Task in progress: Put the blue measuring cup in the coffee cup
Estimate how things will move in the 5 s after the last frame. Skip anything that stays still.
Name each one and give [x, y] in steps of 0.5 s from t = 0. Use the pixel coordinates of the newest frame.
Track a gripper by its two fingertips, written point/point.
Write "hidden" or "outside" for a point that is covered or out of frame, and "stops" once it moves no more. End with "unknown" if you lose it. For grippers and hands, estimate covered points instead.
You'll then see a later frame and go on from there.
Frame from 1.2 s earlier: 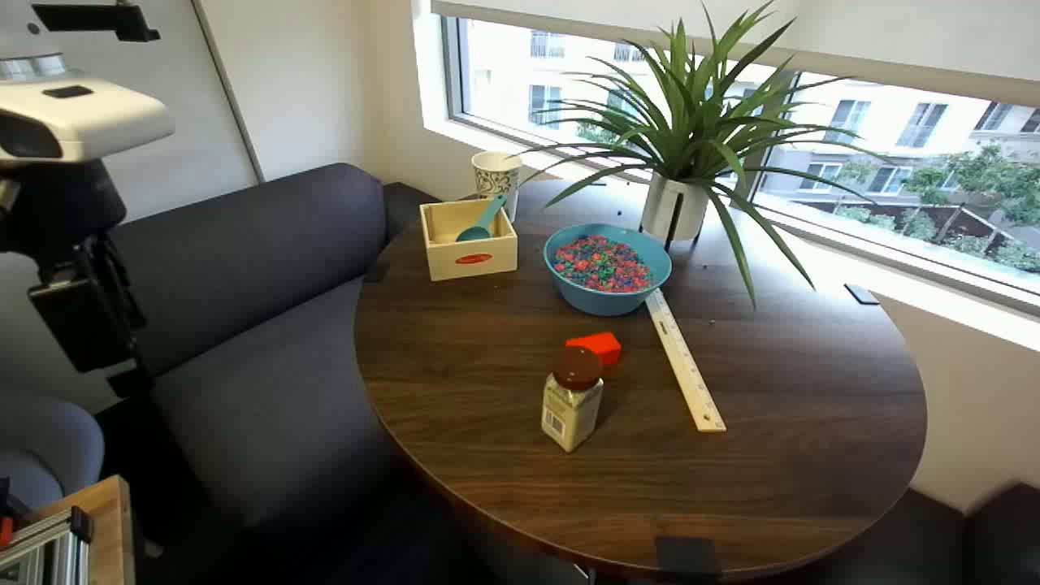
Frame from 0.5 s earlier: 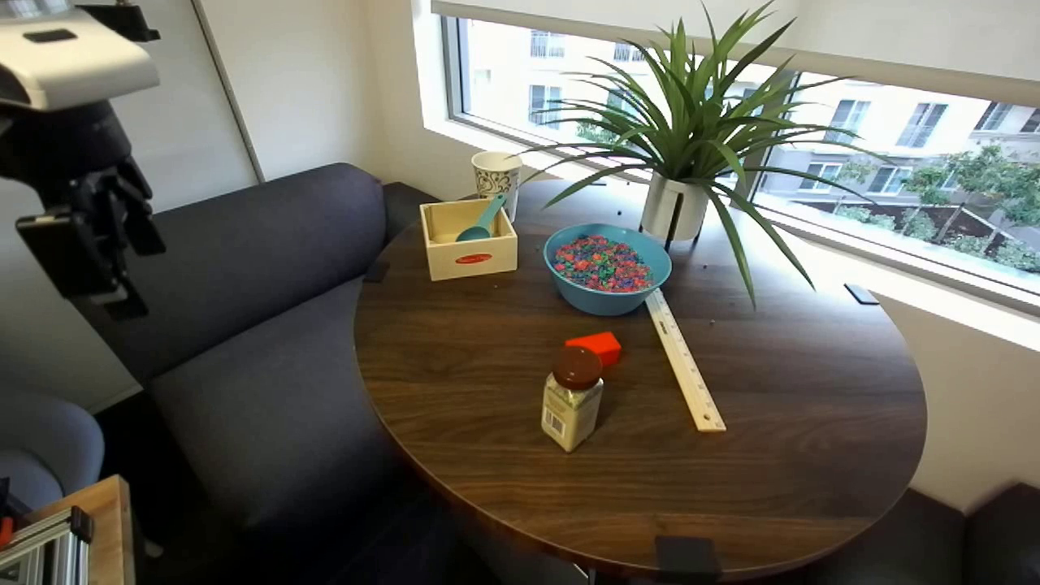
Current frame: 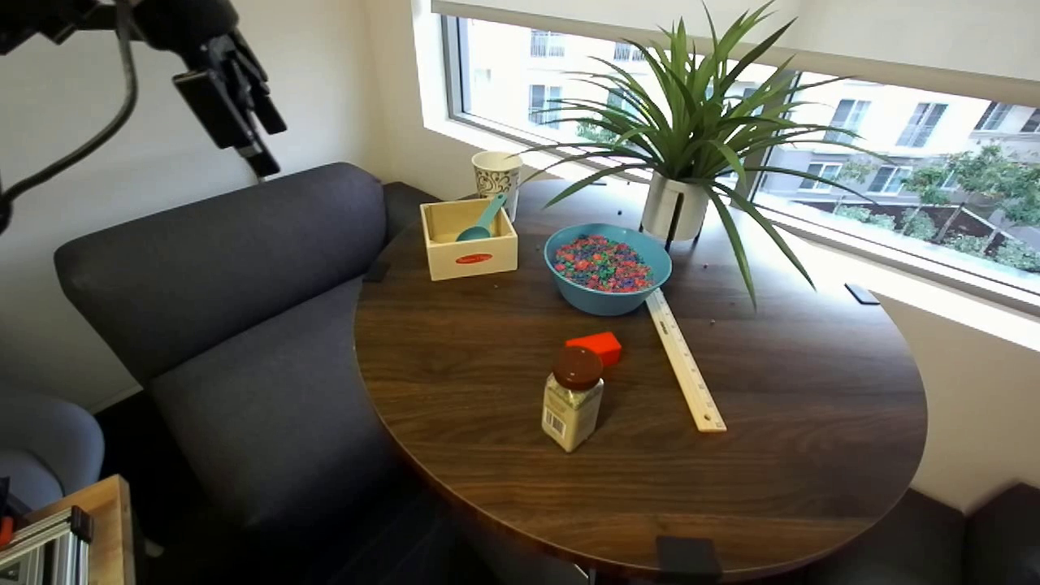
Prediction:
gripper: [272, 174]/[279, 136] [328, 168]/[329, 133] [375, 211]/[374, 177] [408, 224]/[415, 191] [411, 215]/[404, 187] [447, 183]/[417, 165] [445, 190]/[413, 171] [476, 214]/[430, 202] [492, 217]/[450, 206] [497, 228]/[460, 217] [490, 231]/[476, 227]

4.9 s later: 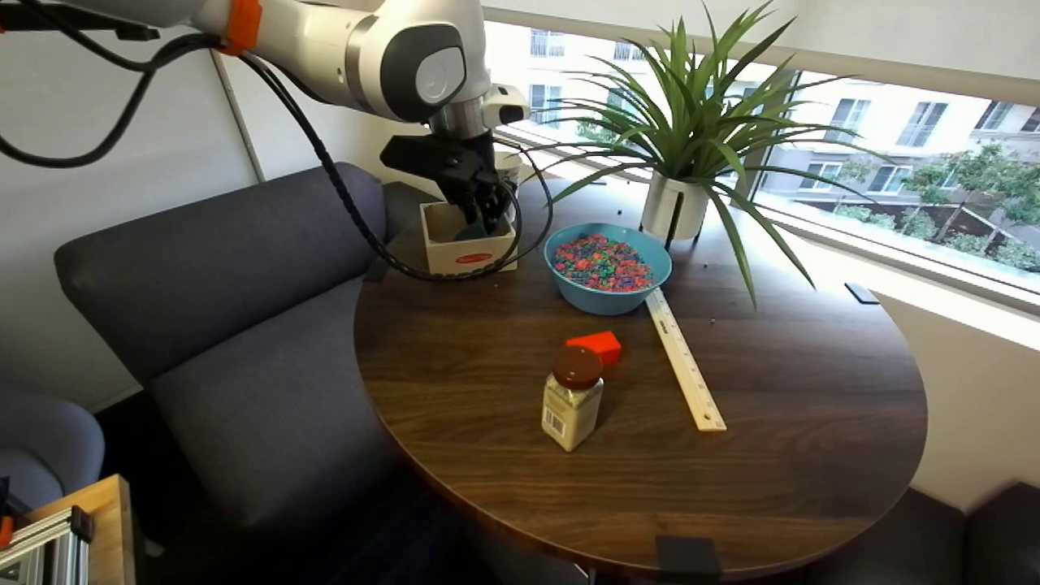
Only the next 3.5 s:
blue measuring cup: [479, 224] [477, 209] [473, 170] [470, 121] [479, 102] [499, 122] [502, 150] [502, 180]
gripper: [491, 232]/[473, 227] [489, 216]/[477, 213] [496, 172]/[483, 168] [481, 109]/[469, 103] [487, 97]/[474, 92] [511, 117]/[499, 113] [513, 129]/[492, 121] [520, 110]/[477, 91]

